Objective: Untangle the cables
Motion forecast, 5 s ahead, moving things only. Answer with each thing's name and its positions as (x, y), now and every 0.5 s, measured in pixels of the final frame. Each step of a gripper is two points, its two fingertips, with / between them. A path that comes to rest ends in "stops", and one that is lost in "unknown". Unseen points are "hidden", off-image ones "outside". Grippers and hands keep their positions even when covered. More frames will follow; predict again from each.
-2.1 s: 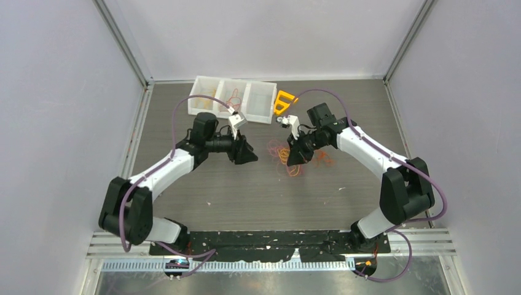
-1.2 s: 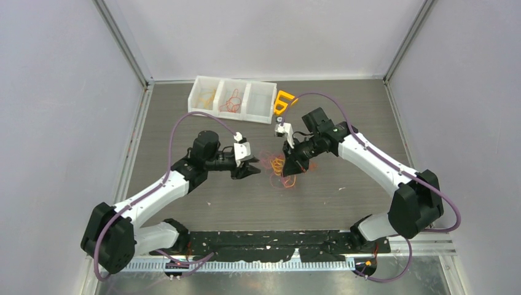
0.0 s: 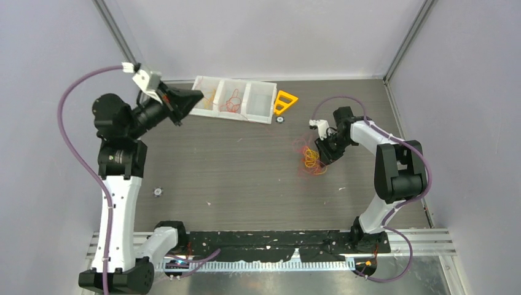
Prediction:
yellow cable: (312, 161) (322, 159) (327, 155) (336, 152) (330, 152) (323, 153) (326, 152) (324, 152) (314, 154) (297, 157) (289, 158)
orange cable: (310, 165) (308, 165) (310, 167) (312, 166) (314, 159) (314, 156) (313, 155) (312, 155) (303, 161) (290, 168) (284, 171)
pink cable: (309, 160) (316, 161) (324, 161) (332, 161) (330, 159) (328, 157) (325, 158) (319, 157) (307, 157) (294, 158) (288, 158)
pink cable: (282, 139) (239, 102) (222, 87) (215, 88) (245, 127) (261, 149) (268, 157) (269, 157) (269, 158) (267, 161) (266, 162)
robot's left gripper: (202, 92)/(203, 93) (141, 26)/(141, 26) outside outside (135, 41)/(136, 41) (188, 137)/(196, 141) (206, 136)/(217, 145) (208, 134)/(218, 145) (241, 142)/(248, 153) (264, 139)/(271, 146) (269, 149)/(272, 151)
robot's right gripper: (321, 166)/(323, 164) (337, 166)/(337, 165) (343, 165)/(344, 165) (361, 165)/(361, 164) (363, 160)/(364, 160) (335, 151)/(348, 139) (285, 152)/(293, 142) (283, 152)/(283, 152) (273, 138)/(273, 138) (274, 149)/(274, 149) (273, 149)/(273, 149)

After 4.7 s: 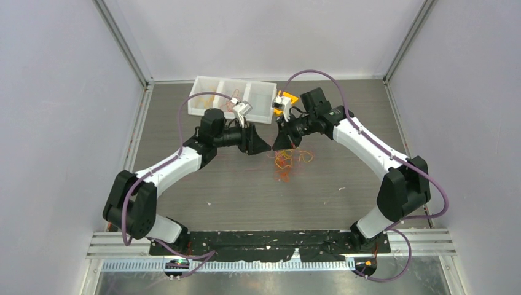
yellow cable: (289, 158) (289, 158) (289, 157) (288, 160) (261, 160) (242, 167) (224, 176) (221, 173) (231, 167) (245, 169) (252, 165)
orange cable: (284, 171) (283, 172) (283, 172) (282, 168) (260, 167) (241, 178) (221, 189) (216, 188) (222, 181) (230, 176) (236, 173)
pink cable: (288, 158) (287, 157) (287, 156) (263, 131) (231, 119) (223, 119) (217, 118) (214, 109) (199, 82) (191, 60) (227, 54)
pink cable: (265, 162) (267, 162) (268, 161) (270, 168) (246, 167) (231, 171) (217, 175) (213, 174) (218, 172) (225, 172) (225, 170)
robot's left gripper: (265, 142)/(271, 147) (270, 150)/(270, 150) (264, 149)/(264, 149) (238, 105)/(238, 106) (197, 57)/(198, 57) (209, 62)/(209, 62) (210, 52)/(210, 52) (210, 44)/(211, 44) outside outside (213, 27)/(213, 27)
robot's right gripper: (273, 149)/(273, 148) (275, 150)/(275, 150) (285, 150)/(286, 149) (300, 159)/(301, 158) (310, 156)/(310, 155) (278, 141)/(289, 126) (225, 150)/(231, 130) (201, 142)/(205, 136) (221, 167)/(223, 165) (255, 158)/(264, 152) (262, 134)/(270, 117)

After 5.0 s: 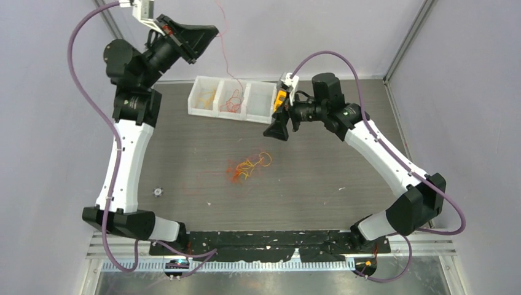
pink cable: (230, 54) (250, 50) (261, 64) (261, 84) (259, 100) stops
pink cable: (225, 170) (243, 171) stops
robot's left gripper: (216, 27)/(217, 27) (241, 8)/(241, 8) (256, 18)/(256, 18) (255, 71)/(256, 71) (256, 76)/(256, 76) (261, 92)/(262, 92) (261, 93)/(261, 94) (260, 88)/(264, 98) (249, 81)/(258, 98) (224, 165)/(236, 168) (227, 166)/(235, 164)
robot's right gripper: (265, 133)/(273, 116) (286, 132)/(297, 122) (289, 132)/(301, 122) (292, 134)/(304, 124) (293, 134)/(305, 125) (295, 135)/(307, 126) (295, 136)/(307, 128) (295, 138)/(308, 130) (293, 139)/(305, 132) (259, 163)/(269, 152) (246, 167)/(256, 156)

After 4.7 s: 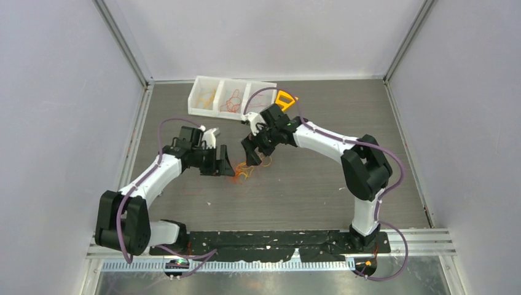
yellow cable: (252, 165) (253, 165) (274, 165) (277, 164) (297, 161) (309, 161) (314, 162) (313, 163) (310, 165) stops
orange cable: (239, 173) (239, 173) (249, 166) (251, 165) (270, 158) (279, 154) (280, 154) (281, 155) (280, 158) stops
pink cable: (245, 170) (246, 169) (255, 162) (256, 161) (265, 147) (267, 126) (274, 126) (289, 148) (294, 158) (295, 161) (295, 163)
robot's left gripper: (221, 174)/(234, 173) (230, 166)/(233, 166) (221, 164)/(232, 165) (232, 181)/(241, 181) (233, 139)/(233, 139) (217, 91)/(217, 91) (191, 37)/(191, 37) (244, 117)/(252, 129) (292, 161)/(300, 170) (303, 163)/(311, 165) (302, 168)/(310, 167)
robot's right gripper: (249, 164)/(260, 151) (252, 168)/(258, 161) (272, 164)/(272, 163) (274, 163)/(275, 163) (296, 159)/(297, 158) (306, 157)/(310, 155) (313, 157)/(319, 153) (312, 159)/(314, 159) (306, 163)/(308, 162) stops

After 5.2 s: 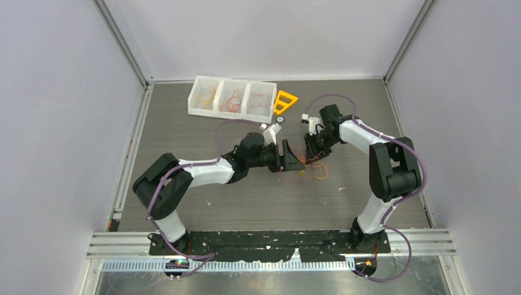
pink cable: (295, 165) (295, 165) (296, 165) (297, 164) (297, 164) (297, 164) (295, 162) (283, 157) (253, 149) (252, 156) (255, 165)
robot's left gripper: (295, 168)/(305, 166) (303, 172)/(313, 171) (316, 166)/(316, 166) (305, 161)/(311, 164) (302, 176)/(315, 175) (313, 174)/(319, 173) (314, 169)/(314, 169) (271, 123)/(271, 123) (240, 106)/(240, 106) (232, 145)/(232, 146) (226, 154)/(231, 169)
robot's right gripper: (307, 163)/(309, 163) (306, 163)/(309, 162) (306, 165)/(310, 164) (308, 165)/(313, 163) (307, 165)/(312, 164) (305, 165)/(310, 164) (307, 166)/(313, 165) (314, 167)/(319, 165) (316, 165)/(323, 162) stops

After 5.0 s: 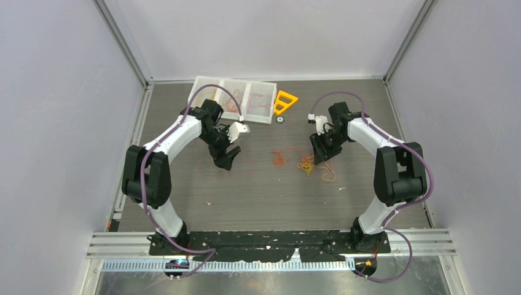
pink cable: (255, 165) (255, 165) (255, 165) (255, 165) (255, 165) (254, 165) (255, 148) (259, 102) (261, 59) (243, 46) (219, 42)
robot's left gripper: (226, 154)/(231, 169) (228, 162)/(226, 183) (232, 164)/(231, 169) (232, 155)/(229, 168) (234, 157)/(231, 176) (233, 167)/(233, 167) (245, 136)/(245, 137) (258, 75)/(258, 76) (251, 35)/(252, 36) outside outside
robot's right gripper: (316, 164)/(323, 161) (316, 164)/(323, 161) (316, 164)/(322, 161) (316, 165)/(322, 162) (315, 164)/(322, 161) (316, 164)/(322, 162) (314, 165)/(323, 161) (313, 162)/(329, 156) (317, 160)/(334, 154) (316, 158)/(332, 152) (314, 156)/(330, 150)

